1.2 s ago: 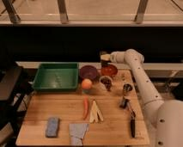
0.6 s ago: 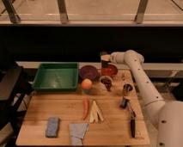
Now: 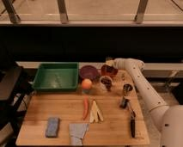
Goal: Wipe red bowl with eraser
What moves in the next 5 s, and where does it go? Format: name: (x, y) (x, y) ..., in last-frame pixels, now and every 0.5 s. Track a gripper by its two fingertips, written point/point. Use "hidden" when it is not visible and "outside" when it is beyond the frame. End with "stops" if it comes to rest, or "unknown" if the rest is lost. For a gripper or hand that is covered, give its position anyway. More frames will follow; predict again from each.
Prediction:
black eraser: (109, 65) (112, 67) (111, 65) (112, 66) (113, 66) (112, 67) (110, 68) (110, 69) (112, 67) (108, 65) (109, 67)
robot's right gripper: (109, 62)/(113, 62) (112, 64)/(116, 64) (111, 63)/(115, 63) (107, 63)/(111, 63) (112, 65)/(115, 65) (110, 62)/(114, 62) (106, 63)/(110, 63) (110, 67)/(114, 67) (112, 64)/(116, 64) (108, 62)/(112, 63) (109, 65)/(113, 65)

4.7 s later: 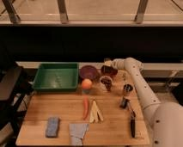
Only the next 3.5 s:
black eraser: (108, 65) (111, 68) (111, 65) (107, 64) (107, 67) (112, 68) (110, 65) (106, 66)
robot's right gripper: (108, 63)/(111, 63) (111, 65)/(114, 66) (111, 62)/(115, 62) (108, 62)/(111, 62) (107, 65)/(110, 65) (112, 66)/(115, 66) (110, 63)/(113, 63) (106, 64)/(109, 64)

